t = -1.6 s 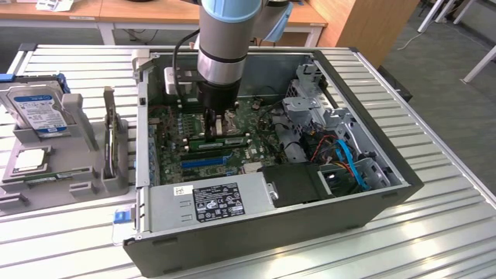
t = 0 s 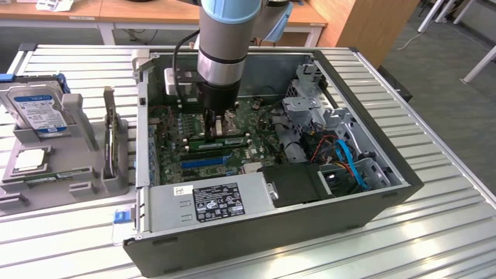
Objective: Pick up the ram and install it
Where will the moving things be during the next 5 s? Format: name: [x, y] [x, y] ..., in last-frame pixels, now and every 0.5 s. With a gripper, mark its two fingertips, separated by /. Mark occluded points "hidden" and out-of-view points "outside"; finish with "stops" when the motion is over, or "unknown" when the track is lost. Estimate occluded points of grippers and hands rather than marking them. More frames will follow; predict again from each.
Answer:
black robot gripper: [211, 142]/[211, 139] [211, 142]/[211, 139] [211, 143]/[211, 139] [211, 143]/[211, 139] [211, 141]/[211, 138] [211, 139]/[211, 136] [211, 137]/[211, 134] [211, 133]/[211, 130] [211, 129]/[211, 126] [211, 126]/[211, 122] [211, 122]/[211, 119]

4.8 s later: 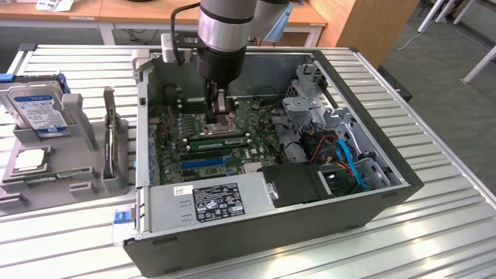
black robot gripper: [211, 123]/[211, 120] [212, 120]/[212, 117] [212, 117]/[212, 114] [212, 115]/[212, 112] [212, 112]/[212, 109] [212, 110]/[212, 107] [212, 108]/[212, 105] [212, 106]/[212, 103] stops

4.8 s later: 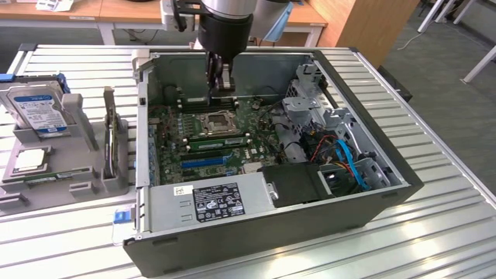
black robot gripper: [215, 105]/[215, 102] [219, 105]/[219, 102] [222, 105]/[222, 102] [224, 105]/[224, 102] [226, 105]/[226, 102] [228, 105]/[228, 102] stops

